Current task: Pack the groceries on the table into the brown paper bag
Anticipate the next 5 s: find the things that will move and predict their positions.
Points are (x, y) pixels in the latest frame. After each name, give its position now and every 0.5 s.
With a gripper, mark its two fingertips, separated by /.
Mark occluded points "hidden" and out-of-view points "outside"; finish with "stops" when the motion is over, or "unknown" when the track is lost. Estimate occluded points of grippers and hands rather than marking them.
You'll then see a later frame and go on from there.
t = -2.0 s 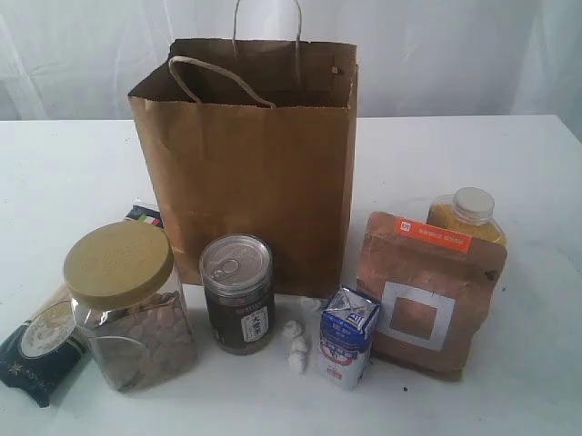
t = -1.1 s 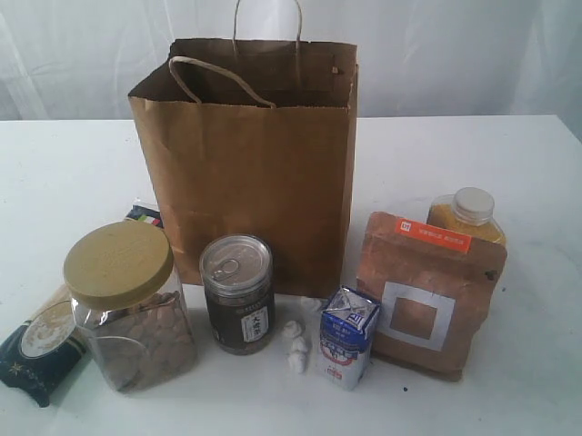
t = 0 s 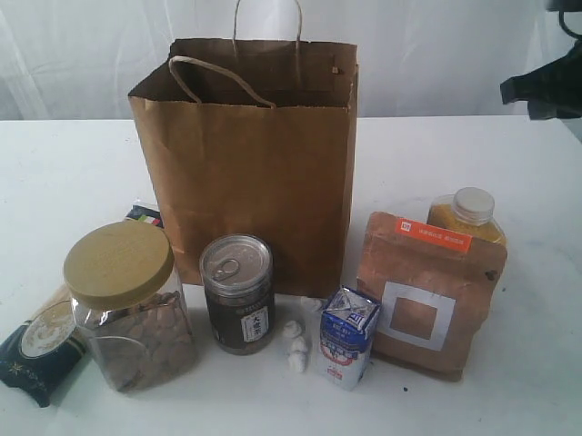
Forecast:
bottle of yellow grain: (459, 252) (459, 252) (459, 252) (459, 252) (465, 249) (459, 223) (459, 215) (477, 115) (393, 0) (344, 25) (295, 50)
robot's right gripper: (533, 109)/(533, 109) (448, 143)/(501, 133) (428, 188)/(485, 190) (409, 226)/(463, 226) (431, 233)/(473, 229) (435, 211)/(478, 207) (438, 202)/(480, 197) (456, 99)/(504, 91) outside outside (268, 2)/(306, 3)

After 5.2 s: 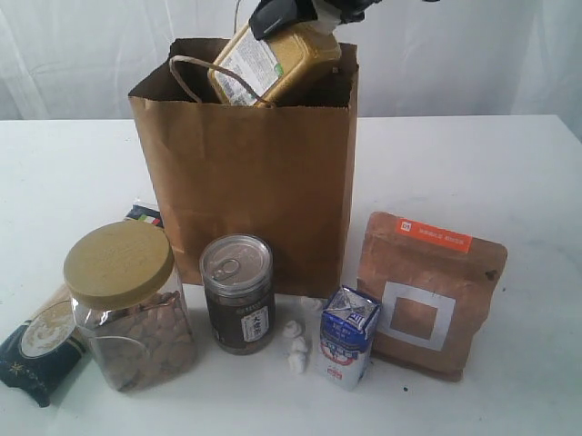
bottle of yellow grain: (276, 60) (279, 101) (302, 108) (300, 110) (305, 116) hidden hidden hidden hidden hidden hidden
brown paper bag: (250, 167) (250, 167) (259, 169) (261, 169) (267, 167) (277, 167) (286, 169) stops
robot's right gripper: (255, 23)/(291, 26) (255, 81)/(288, 82) (277, 95)/(309, 90) (274, 93)/(307, 89) (274, 95)/(307, 91) (264, 89)/(309, 88) (262, 87)/(309, 89) (261, 57)/(313, 69) outside outside outside

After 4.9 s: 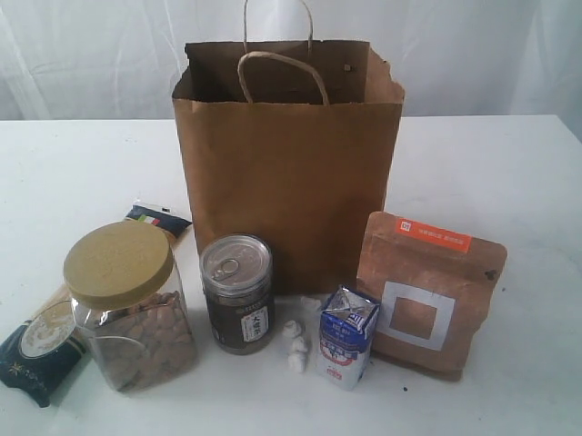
robot's left gripper: outside outside outside outside outside (55, 207)/(67, 237) (34, 115)/(81, 178) (49, 151)/(90, 199) (96, 189)/(122, 263) (114, 209)/(139, 264) (146, 244)/(166, 310)
robot's right gripper: outside outside (550, 275)/(550, 275) (493, 282)/(494, 282) (493, 293)/(493, 293) (493, 293)/(493, 293) (493, 293)/(493, 293) (496, 296)/(496, 296) (515, 312)/(516, 312) stops

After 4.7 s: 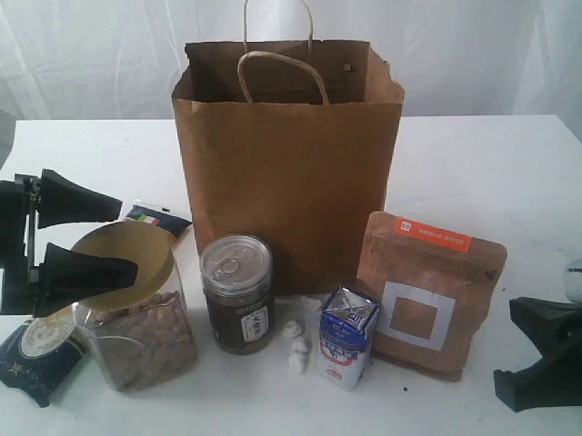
clear nut jar with gold lid: (130, 305) (133, 310) (134, 303) (128, 280) (100, 215) (92, 83) (164, 6) (210, 23) (213, 36) (226, 49) (235, 55)
robot's left gripper: (118, 217)/(141, 269) (146, 244)/(168, 312) (136, 223)/(164, 287) (132, 198)/(163, 267) (111, 153)/(148, 238) outside outside outside outside outside outside

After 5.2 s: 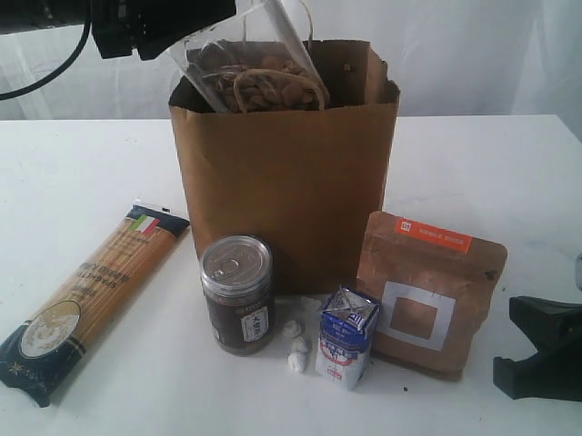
brown paper bag: (285, 167) (267, 165) stops
robot's left gripper: outside outside/(242, 23) outside/(242, 23) outside outside outside outside outside outside outside outside
robot's right gripper: (515, 311)/(515, 311) (515, 311)/(515, 311) (514, 310)/(514, 310) (489, 286)/(489, 285) (489, 285)/(489, 285) (489, 285)/(489, 285) (489, 285)/(489, 285) (470, 243)/(470, 243) (519, 117)/(519, 117) (561, 287)/(561, 287) (525, 330)/(543, 283)

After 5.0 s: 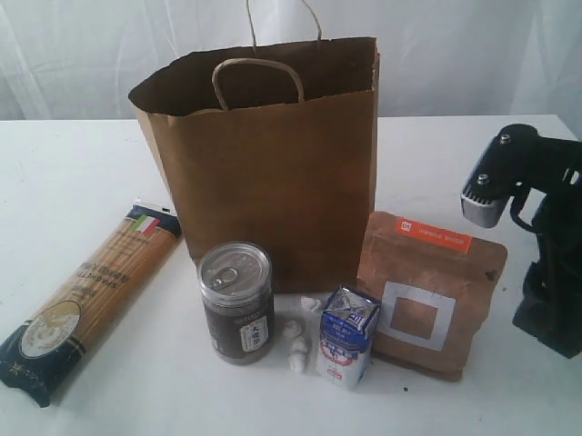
brown pouch with orange label: (427, 294) (427, 294) (427, 294) (427, 296) (468, 290) (518, 282) (553, 276) (547, 231) (537, 0) hidden (309, 5)
robot's right gripper: (525, 330)/(543, 283) (469, 287)/(496, 224) (424, 314)/(440, 258) (423, 324)/(435, 277) (473, 305)/(482, 274) (523, 291)/(536, 258) (560, 281)/(580, 259) (560, 213)/(580, 202) outside outside outside

